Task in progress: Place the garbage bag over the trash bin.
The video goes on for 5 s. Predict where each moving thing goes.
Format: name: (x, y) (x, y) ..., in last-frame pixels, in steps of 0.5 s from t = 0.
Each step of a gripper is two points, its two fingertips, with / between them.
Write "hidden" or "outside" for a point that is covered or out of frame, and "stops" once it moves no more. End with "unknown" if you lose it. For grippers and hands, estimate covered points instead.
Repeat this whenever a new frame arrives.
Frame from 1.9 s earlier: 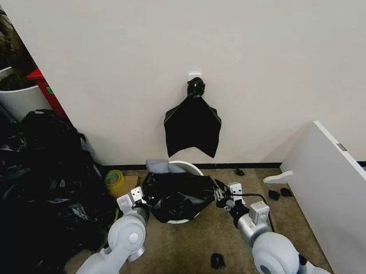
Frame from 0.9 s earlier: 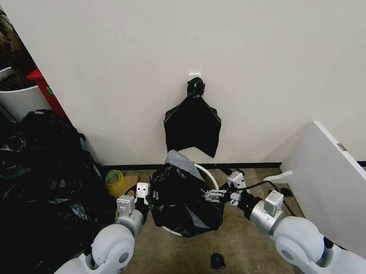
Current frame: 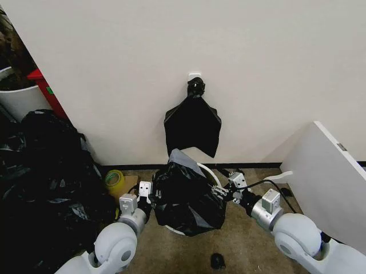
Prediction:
black garbage bag: (188, 194) (193, 198) (192, 198) (192, 199) (190, 197) (185, 194) (180, 192) (178, 191) (181, 192) (183, 191) (184, 189)
white trash bin: (189, 199) (192, 203) (192, 202) (192, 202) (190, 199) (185, 196) (182, 195) (181, 196) (183, 197) (184, 196) (184, 193)
robot's left gripper: (161, 185)/(162, 185) (164, 188)/(164, 188) (164, 187)/(164, 187) (165, 183)/(165, 183) (161, 177)/(161, 177) (158, 178)/(158, 178) (153, 184)/(153, 184) stops
robot's right gripper: (216, 170)/(205, 178) (210, 175)/(209, 176) (216, 168)/(216, 168) (226, 166)/(225, 166) (226, 177)/(226, 177) (226, 171)/(221, 173) (237, 165)/(221, 170) (229, 182)/(207, 186) (217, 187)/(204, 189) (213, 190)/(211, 191) (218, 191)/(218, 191)

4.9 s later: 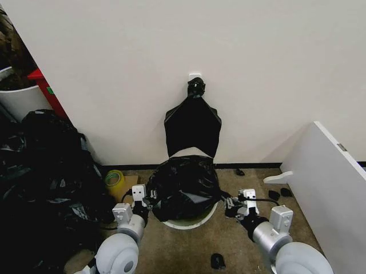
black garbage bag: (184, 189) (185, 188) (186, 189) (187, 192) (188, 195) (192, 198) (195, 200) (193, 197) (191, 194) (193, 197) (194, 191)
white trash bin: (184, 194) (185, 191) (186, 190) (187, 193) (188, 196) (192, 198) (195, 200) (193, 197) (191, 193) (192, 191) (194, 188)
robot's left gripper: (156, 185)/(156, 185) (155, 181)/(155, 181) (157, 182)/(158, 182) (153, 185)/(153, 185) (158, 188)/(158, 188) (165, 187)/(165, 187) (168, 188)/(168, 188) (168, 189)/(168, 189) (165, 192)/(165, 192) (165, 193)/(165, 193) (168, 189)/(168, 189)
robot's right gripper: (214, 191)/(214, 191) (228, 200)/(228, 200) (214, 211)/(213, 211) (235, 203)/(224, 204) (226, 197)/(204, 208) (212, 199)/(194, 211) (200, 205)/(192, 210) (198, 208)/(198, 208) (188, 210)/(188, 210) (190, 238)/(190, 238) (197, 228)/(197, 228)

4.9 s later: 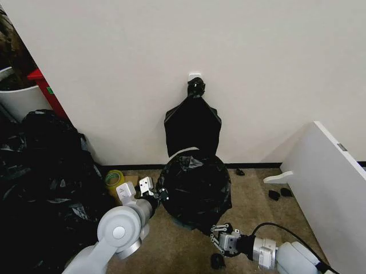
black garbage bag: (194, 191) (194, 191) (193, 190) (185, 187) (179, 188) (182, 190) (194, 194) (197, 199) (198, 201) (199, 203) (200, 204)
white trash bin: (194, 188) (194, 189) (193, 189) (185, 186) (179, 188) (182, 190) (195, 192) (199, 195) (200, 196) (201, 198) (202, 199)
robot's left gripper: (167, 188)/(168, 188) (171, 191)/(171, 191) (166, 191)/(167, 191) (160, 186)/(160, 186) (152, 186)/(152, 186) (157, 182)/(157, 182) (168, 175)/(168, 175) (173, 177)/(173, 177) (173, 177)/(173, 177) (174, 179)/(174, 179) (175, 180)/(176, 180)
robot's right gripper: (196, 230)/(196, 230) (200, 230)/(200, 230) (201, 227)/(199, 235) (203, 228)/(197, 253) (224, 201)/(213, 224) (239, 173)/(233, 188) (250, 163)/(246, 171) (238, 161)/(235, 170) (231, 170)/(229, 178) (226, 176)/(226, 178) (224, 171)/(224, 171)

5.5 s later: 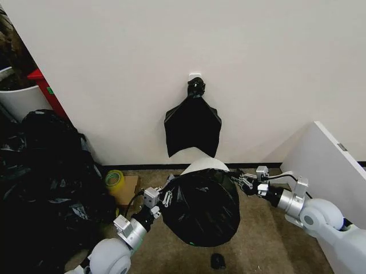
black garbage bag: (200, 207) (200, 202) (198, 200) (190, 192) (199, 191) (207, 198) (209, 200) (208, 200) (208, 200) (209, 200) (212, 203)
white trash bin: (202, 201) (201, 198) (199, 197) (190, 191) (200, 191) (208, 197) (210, 200) (208, 199) (209, 200) (209, 200) (212, 203)
robot's left gripper: (176, 180)/(176, 180) (174, 177)/(174, 177) (173, 179)/(173, 179) (159, 179)/(159, 179) (170, 180)/(170, 180) (179, 184)/(179, 184) (180, 186)/(180, 186) (179, 185)/(179, 185) (183, 188)/(183, 188) (180, 188)/(180, 188) (184, 192)/(184, 192)
robot's right gripper: (224, 171)/(224, 171) (231, 169)/(227, 174) (240, 158)/(230, 165) (245, 157)/(227, 159) (222, 181)/(212, 182) (204, 195)/(204, 195) (197, 192)/(197, 192) (205, 189)/(205, 189) (205, 184)/(205, 184) (206, 185)/(206, 185) (204, 182)/(204, 182)

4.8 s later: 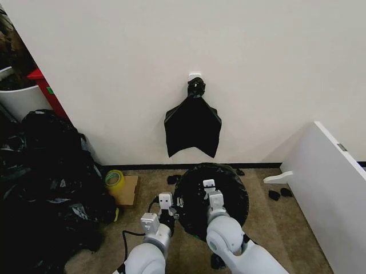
black garbage bag: (211, 203) (213, 204) (209, 203) (213, 204) (214, 205) (214, 205) (214, 205) (215, 206) (215, 207) (214, 207) (196, 198)
white trash bin: (212, 202) (213, 204) (210, 202) (214, 204) (214, 204) (214, 204) (215, 205) (215, 205) (216, 206) (215, 206) (197, 198)
robot's left gripper: (182, 190)/(182, 190) (183, 191)/(183, 191) (181, 187)/(181, 187) (184, 188)/(184, 188) (185, 188)/(185, 188) (185, 188)/(185, 188) (185, 189)/(185, 189) (185, 191)/(186, 191) (186, 191)/(186, 191) (186, 192)/(186, 192) (170, 191)/(170, 191)
robot's right gripper: (204, 182)/(204, 182) (208, 184)/(208, 184) (199, 196)/(199, 196) (195, 204)/(195, 204) (198, 192)/(198, 192) (201, 202)/(201, 202) (205, 192)/(205, 193) (198, 189)/(197, 189) (197, 187)/(197, 187) (200, 187)/(200, 187) (205, 181)/(196, 184)

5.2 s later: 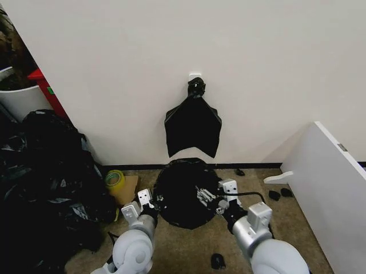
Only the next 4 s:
robot's left gripper: (162, 192)/(162, 192) (163, 201)/(163, 201) (161, 203)/(163, 202) (156, 200)/(168, 194) (142, 189)/(163, 184) (118, 179)/(146, 179) (104, 194)/(134, 194) (110, 194)/(140, 195) (110, 194)/(140, 195)
robot's right gripper: (211, 177)/(195, 180) (229, 172)/(204, 176) (228, 174)/(203, 178) (229, 176)/(204, 180) (241, 172)/(215, 172) (270, 181)/(241, 180) (274, 189)/(243, 190) (269, 188)/(238, 189) (269, 187)/(238, 189)

